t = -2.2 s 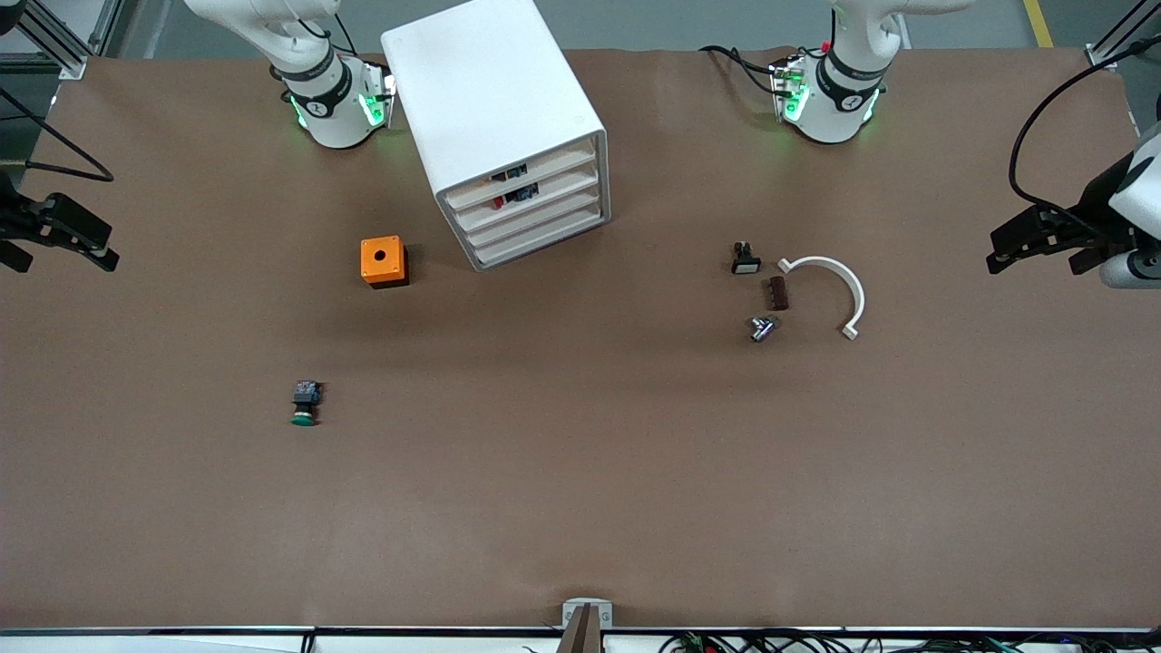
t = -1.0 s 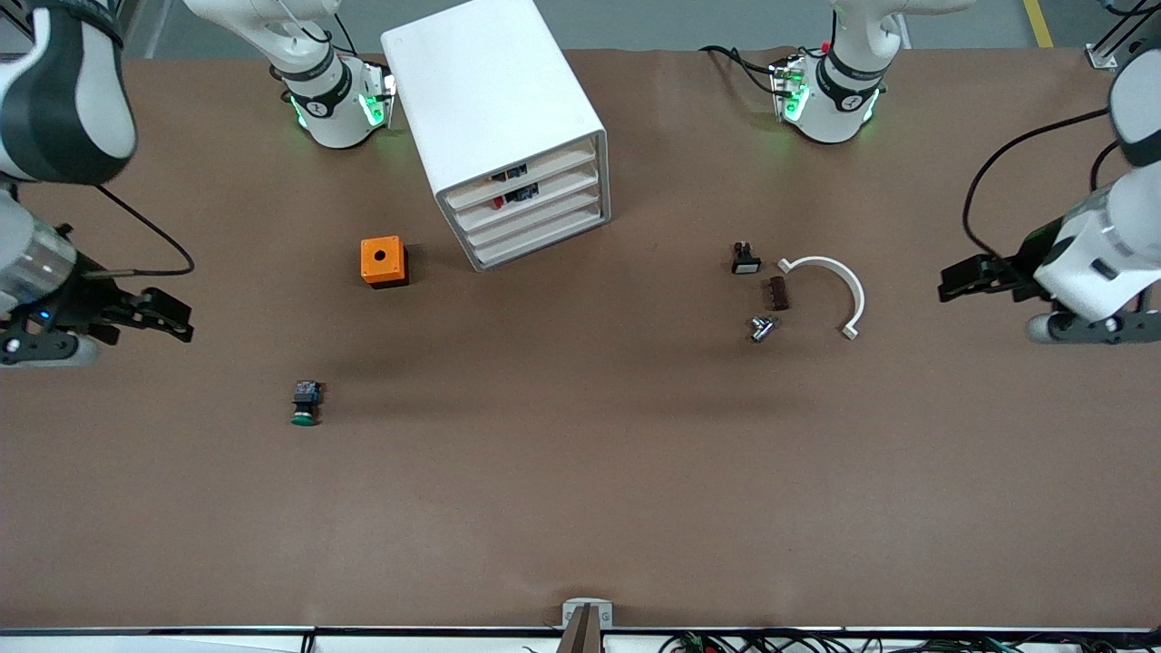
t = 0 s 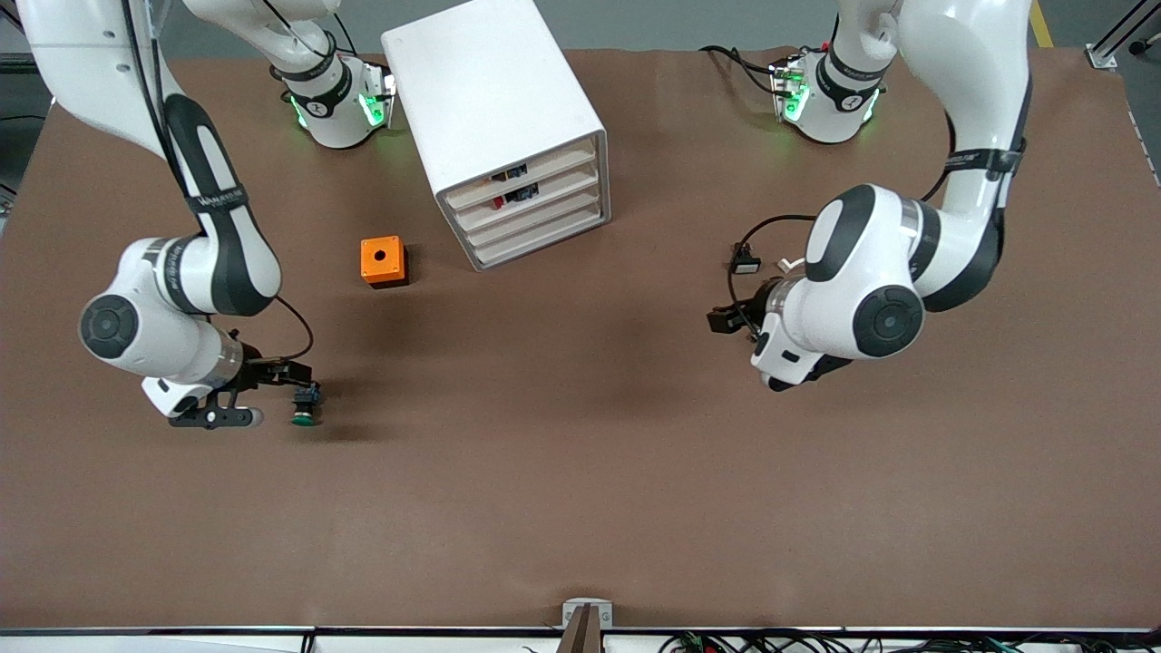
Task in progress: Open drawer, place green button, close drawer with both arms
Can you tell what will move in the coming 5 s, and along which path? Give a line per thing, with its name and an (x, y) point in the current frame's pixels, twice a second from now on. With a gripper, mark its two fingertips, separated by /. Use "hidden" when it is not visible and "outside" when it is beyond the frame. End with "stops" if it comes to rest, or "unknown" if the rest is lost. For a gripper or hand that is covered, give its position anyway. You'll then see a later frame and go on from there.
green push button: (307, 403) (307, 403) (296, 399) (283, 395) (269, 390) (301, 361) (316, 320) (346, 290) (398, 279) (450, 268) (503, 272)
white cabinet drawer: (519, 192) (519, 192) (519, 192) (519, 192) (519, 192) (519, 192) (519, 192) (520, 194) (531, 217) (543, 240) (548, 250)
robot's left gripper: (715, 313)/(766, 293) (653, 303)/(689, 263) (622, 306)/(638, 260) (594, 276)/(600, 238) (580, 240)/(584, 214) (571, 212)/(575, 190) (568, 192)/(570, 179) (567, 182)/(568, 177) (578, 206)/(578, 202) (597, 252)/(598, 248) (596, 260)/(598, 247)
robot's right gripper: (257, 383)/(306, 382) (286, 388)/(330, 389) (304, 391)/(323, 391) (293, 393)/(313, 393) (272, 370)/(293, 373) (309, 336)/(330, 346) (329, 295)/(349, 311) (368, 264)/(384, 283) (415, 245)/(430, 265) (471, 244)/(484, 264) (516, 261)/(527, 279)

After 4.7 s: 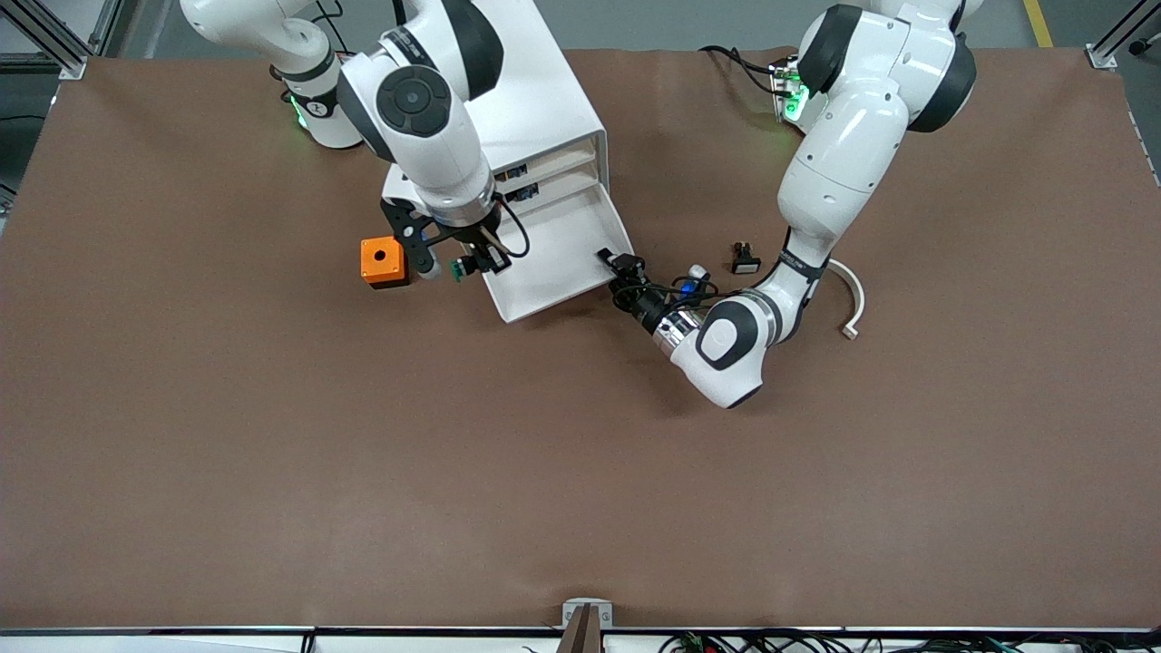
green push button: (473, 263) (525, 279) (548, 283) (553, 283) (553, 283) hidden hidden hidden hidden hidden hidden
white cabinet drawer: (548, 250) (548, 250) (548, 250) (548, 250) (548, 250) (548, 250) (548, 250) (540, 235) (523, 202) (519, 192) (519, 192)
robot's left gripper: (598, 256)/(599, 250) (593, 272)/(598, 247) (598, 320)/(615, 276) (624, 344)/(655, 303) (616, 375)/(655, 342) (589, 369)/(634, 346) (562, 336)/(607, 318) (539, 304)/(582, 287) (516, 262)/(558, 244) (509, 249)/(549, 228) (508, 249)/(547, 226)
robot's right gripper: (488, 248)/(500, 267) (536, 268)/(546, 286) (555, 270)/(565, 287) (557, 264)/(574, 290) (507, 274)/(535, 314) (387, 307)/(429, 342) (262, 321)/(315, 345) (169, 306)/(230, 317) (116, 261)/(188, 267) (97, 280)/(171, 283) (101, 304)/(173, 308)

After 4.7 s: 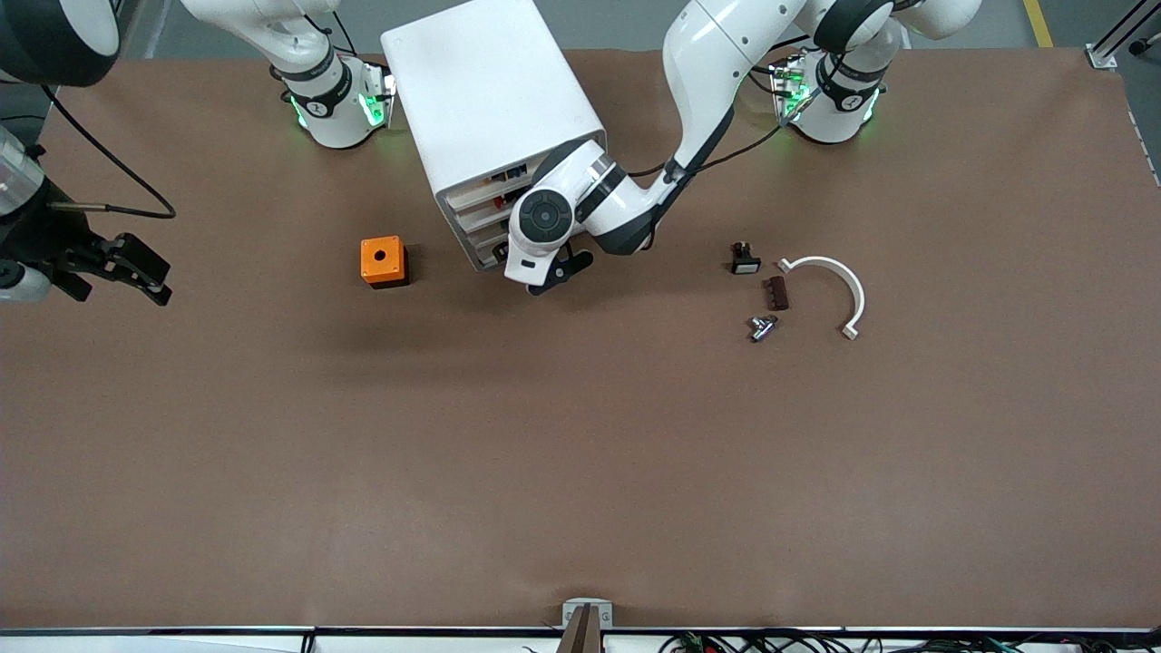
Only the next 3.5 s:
robot's left gripper: (508, 248)/(547, 226) (512, 259)/(550, 236) (557, 323)/(599, 295) (666, 337)/(717, 310) (833, 301)/(894, 287) (943, 262)/(1010, 260) (968, 260)/(1035, 259) (991, 260)/(1063, 259)

